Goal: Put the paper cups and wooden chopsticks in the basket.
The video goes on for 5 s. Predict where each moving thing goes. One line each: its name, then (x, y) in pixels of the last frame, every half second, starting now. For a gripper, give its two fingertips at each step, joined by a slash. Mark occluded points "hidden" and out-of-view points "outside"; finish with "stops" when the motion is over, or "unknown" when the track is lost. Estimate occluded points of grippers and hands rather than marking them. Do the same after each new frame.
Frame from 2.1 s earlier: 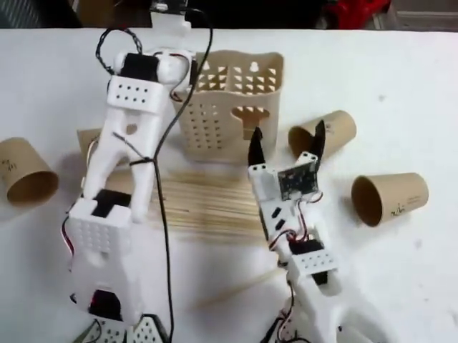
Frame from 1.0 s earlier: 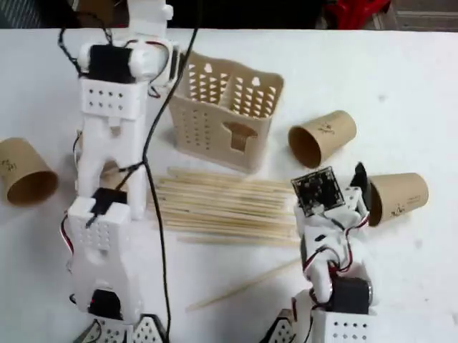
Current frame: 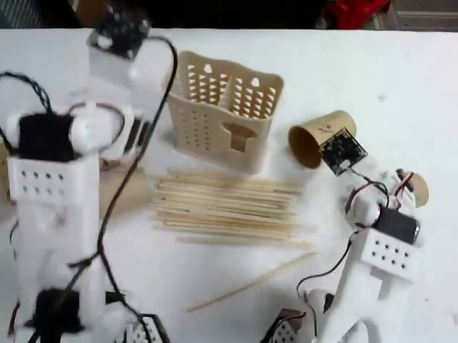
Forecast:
brown paper cup: (389, 198) (391, 197) (393, 197) (378, 190) (341, 117) (282, 91) (247, 85) (247, 101) stops
left gripper: (107, 146)/(140, 143) (115, 173)/(145, 171) (123, 200)/(149, 200) (123, 200)/(149, 200) (123, 200)/(149, 200) (123, 200)/(149, 200) (126, 201)/(151, 202) (130, 202)/(155, 204) stops
right gripper: (372, 200)/(401, 171) (376, 195)/(398, 174) (379, 190)/(395, 176) (395, 184)/(403, 182) (371, 118)/(381, 116) (309, 91)/(319, 89) (272, 81)/(283, 78) (282, 101)/(301, 93) (309, 124)/(341, 105) (315, 140)/(351, 117) (318, 151)/(354, 129)

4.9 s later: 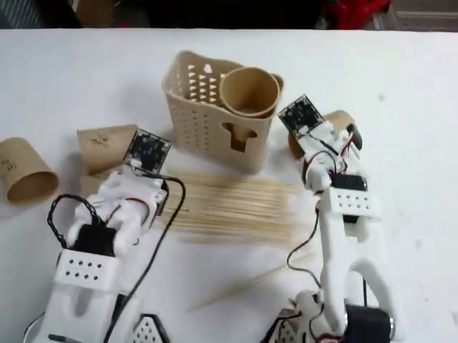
brown paper cup: (322, 138) (329, 144) (336, 149) (317, 132) (281, 99) (249, 72) (247, 83) (247, 93) stops
right gripper: (315, 152)/(354, 127) (332, 150)/(358, 135) (349, 149)/(362, 143) (337, 129)/(346, 127) (306, 97)/(315, 95) (278, 71)/(287, 69) (271, 80)/(281, 77) (267, 89)/(279, 86) (270, 92)/(288, 87) (273, 95)/(297, 88) (288, 125)/(322, 111)

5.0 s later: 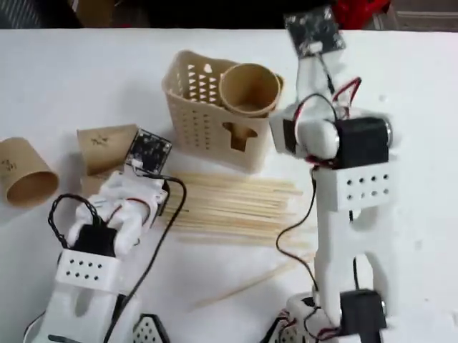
brown paper cup: (26, 172) (26, 172) (26, 172) (26, 172) (26, 169) (70, 147) (114, 125) (179, 108) (247, 105) (252, 100) (256, 93)
left gripper: (132, 202)/(157, 204) (68, 191)/(97, 189) (1, 184)/(26, 187) (4, 176)/(26, 182) (10, 174)/(19, 177) (49, 156)/(57, 159) (88, 138)/(96, 140) (148, 121)/(157, 125) (219, 110)/(227, 114) (226, 100)/(234, 104) (226, 91)/(235, 95)
right gripper: (288, 125)/(322, 111) (295, 200)/(326, 180) (285, 247)/(315, 223) (295, 252)/(322, 229) stops

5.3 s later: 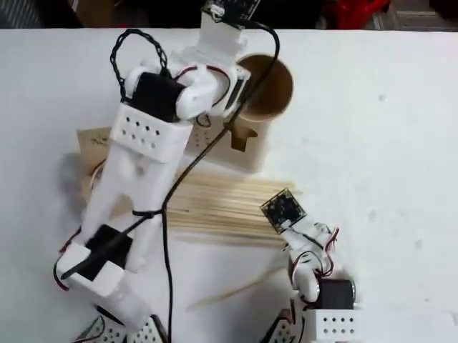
brown paper cup: (260, 89) (256, 79) (251, 76) (251, 80) (251, 88) stops
left gripper: (228, 86)/(236, 89) (230, 74)/(238, 78) (224, 71)/(234, 74) (214, 69)/(235, 76) (210, 71)/(241, 78) (220, 80)/(244, 88) (178, 88)/(203, 94) (96, 102)/(125, 105) (52, 123)/(84, 120) (63, 143)/(94, 135) (74, 146)/(100, 136)

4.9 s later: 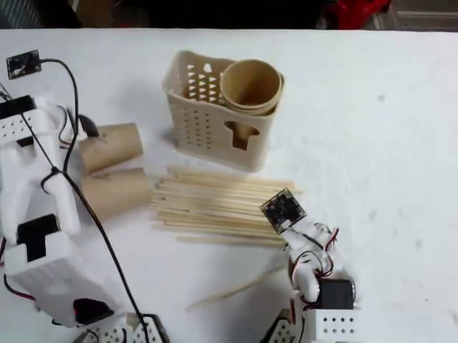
brown paper cup: (109, 146) (110, 148) (102, 151) (92, 186) (92, 189) (103, 182) (125, 170) (141, 177) (137, 158) (150, 126) (210, 86)
brown paper cup: (117, 195) (117, 195) (117, 195) (125, 214) (134, 223) (137, 227) (137, 227) (151, 238) (170, 250) (178, 256) (166, 249)
left gripper: (70, 146)/(97, 137) (84, 145)/(109, 135) (71, 146)/(97, 136) (10, 182)/(38, 168) (2, 191)/(29, 183) (35, 182)/(56, 175) (102, 159)/(112, 150) (127, 166)/(135, 158) (123, 151)/(131, 145) (131, 124)/(139, 121) (180, 87)/(189, 90)

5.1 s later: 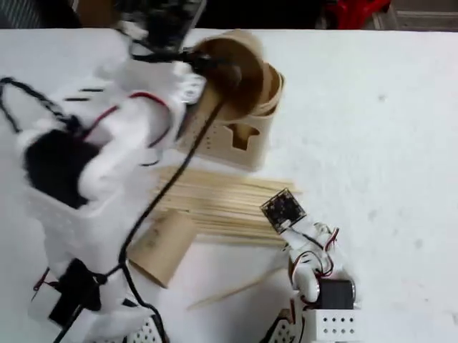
brown paper cup: (225, 76) (247, 82) (255, 88) (257, 84) (255, 82) (250, 85) stops
left gripper: (193, 77)/(203, 81) (216, 79)/(225, 83) (224, 85)/(233, 89) (225, 80)/(234, 83) (224, 75)/(234, 79) (219, 78)/(232, 82) (195, 85)/(216, 90) (129, 127)/(156, 132) (128, 174)/(150, 185) (128, 221)/(144, 238) (127, 259)/(139, 280)

